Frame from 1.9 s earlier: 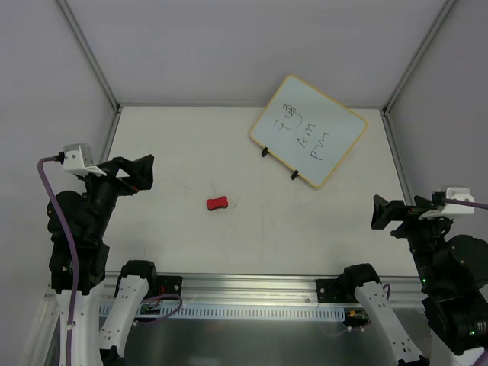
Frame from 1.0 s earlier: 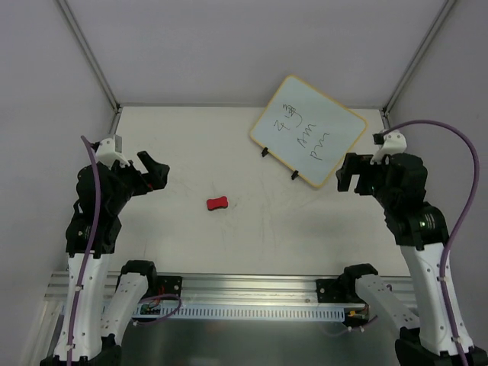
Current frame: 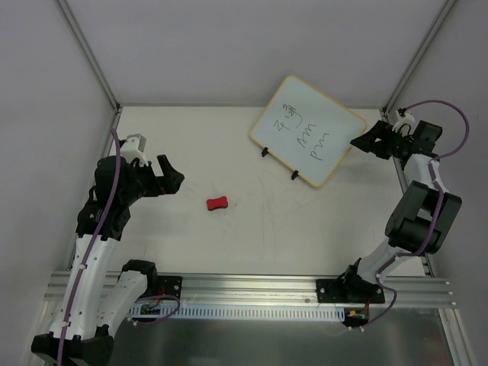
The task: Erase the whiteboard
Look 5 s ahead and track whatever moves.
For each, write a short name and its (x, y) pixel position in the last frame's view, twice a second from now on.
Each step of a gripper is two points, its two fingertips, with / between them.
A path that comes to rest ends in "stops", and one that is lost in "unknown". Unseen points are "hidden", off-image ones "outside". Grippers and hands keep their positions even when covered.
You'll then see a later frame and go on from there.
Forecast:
yellow-framed whiteboard: (307, 130) (307, 130) (307, 130) (308, 128) (313, 117) (310, 90) (289, 116) (275, 137) (270, 148) (268, 151) (267, 154)
robot's left gripper: (157, 176)/(183, 175) (159, 176)/(185, 173) (161, 172)/(186, 170) (162, 173)/(187, 171) (162, 172)/(187, 171) (177, 171)/(203, 175) (207, 176)/(225, 188) (218, 186)/(229, 197) (219, 192)/(227, 202) (215, 198)/(223, 207) (218, 201)/(222, 207)
robot's right gripper: (352, 142)/(365, 146) (348, 136)/(355, 140) (342, 134)/(345, 135) (343, 132)/(343, 132) (347, 120)/(347, 120) (347, 101)/(347, 101) (326, 125)/(326, 125) (314, 141)/(314, 141) (304, 149)/(304, 149) (303, 151)/(303, 151) (302, 153)/(302, 153)

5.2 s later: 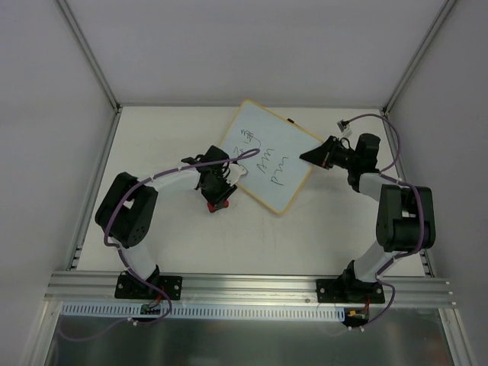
yellow-framed whiteboard: (266, 156) (260, 160) (254, 166) stops
red eraser: (218, 205) (220, 174) (225, 146) (225, 138) (232, 136) (245, 141) (238, 145) (221, 143) (237, 144) (243, 145) (245, 152)
robot's left gripper: (217, 201)/(222, 206) (214, 163)/(220, 166) (221, 144)/(227, 145) (215, 133)/(221, 134) (231, 136)/(236, 137) (243, 140)/(248, 143) (233, 143)/(238, 145) (215, 143)/(220, 144) (234, 144)/(240, 146) (241, 146)/(247, 148) (243, 154)/(248, 156)
robot's right gripper: (301, 155)/(301, 155) (291, 163)/(292, 163) (287, 166)/(287, 166) stops

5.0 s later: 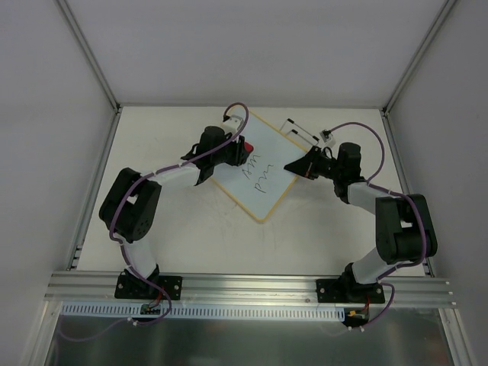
red eraser: (246, 152) (226, 154) (224, 154) (237, 152) (227, 148) (226, 146) (252, 151) (262, 159) (245, 161) (248, 165) (252, 170)
robot's left gripper: (243, 154)/(248, 156) (215, 156)/(221, 156) (217, 153)/(222, 153) (238, 152)/(244, 153) (227, 148)/(233, 148) (219, 145)/(225, 145) (253, 152)/(258, 154) (262, 159)/(267, 161) (242, 160)/(247, 161) (239, 160)/(244, 162) (253, 169)/(258, 171)
robot's right gripper: (285, 167)/(285, 167) (284, 167)/(284, 167) (284, 170)/(284, 170) (286, 170)/(286, 170) (284, 171)/(284, 171) (282, 173)/(283, 173) (283, 176)/(283, 176) (282, 177)/(283, 177) (281, 176)/(281, 176) (281, 174)/(281, 174) (282, 171)/(282, 171)

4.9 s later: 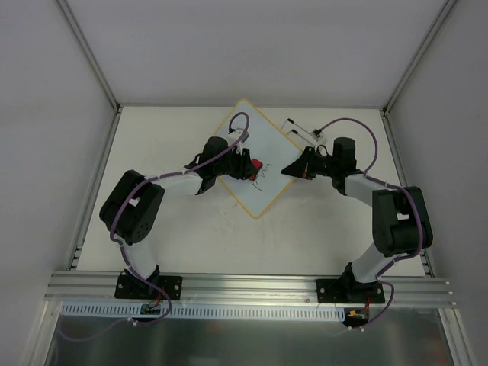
red eraser: (254, 169) (246, 172) (228, 165) (253, 155) (272, 156) (271, 165) (249, 165) (270, 173) (256, 175) (250, 175) (264, 178)
robot's left gripper: (253, 169)/(257, 171) (243, 171)/(247, 172) (227, 163)/(232, 164) (256, 152)/(261, 154) (272, 156)/(277, 159) (268, 164)/(272, 167) (248, 164)/(253, 165) (268, 173)/(273, 176) (256, 175)/(261, 176) (246, 175)/(250, 176) (263, 178)/(268, 180)

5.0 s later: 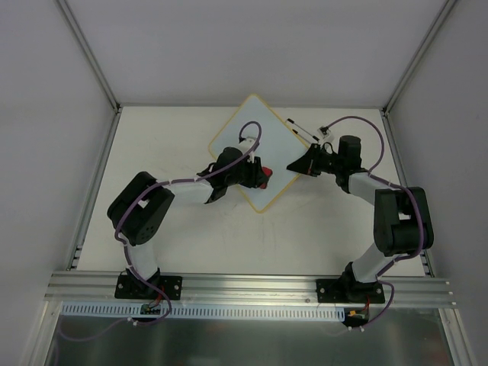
yellow-framed whiteboard: (258, 153) (258, 153) (257, 153) (254, 157) (251, 162) (251, 162) (253, 155) (287, 108) (311, 102) (315, 114) (313, 123)
red eraser: (264, 178) (281, 188) (249, 188) (227, 184) (188, 189) stops
robot's left gripper: (263, 178)/(268, 180) (277, 187)/(282, 189) (246, 187)/(251, 187) (224, 183)/(229, 182) (187, 188)/(193, 187) (177, 192)/(194, 188) (168, 174)/(194, 168) (147, 176)/(177, 175) (142, 181)/(171, 180) stops
robot's right gripper: (287, 167)/(287, 167) (286, 167)/(287, 167) (285, 167)/(286, 167) (284, 170)/(284, 170) (283, 173)/(283, 173) (283, 173)/(283, 173) (285, 165)/(285, 165) (318, 127)/(319, 127) (343, 123)/(343, 123) (346, 133)/(346, 133) (344, 138)/(344, 138)

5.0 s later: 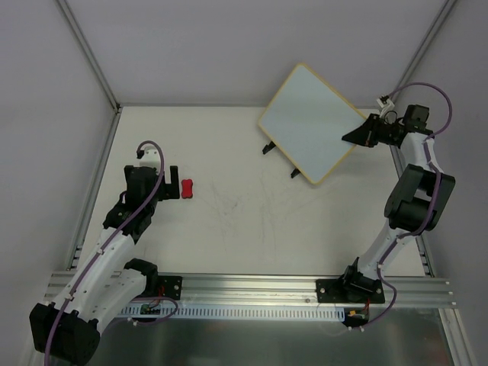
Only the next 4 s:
yellow-framed whiteboard: (313, 123) (310, 127) (310, 131) stops
robot's left gripper: (144, 181)/(173, 181) (145, 181)/(174, 182) (145, 181)/(174, 182) (145, 181)/(174, 182) (145, 181)/(174, 182) (145, 181)/(174, 182) (144, 180)/(174, 180) (125, 144)/(159, 142) (69, 128)/(114, 123)
robot's right gripper: (344, 138)/(344, 138) (342, 140)/(342, 140) (342, 143)/(342, 143) (340, 146)/(341, 146) (338, 148)/(344, 148) (339, 155)/(351, 155) (365, 151)/(390, 151) (396, 128)/(433, 131) (398, 125)/(440, 129)

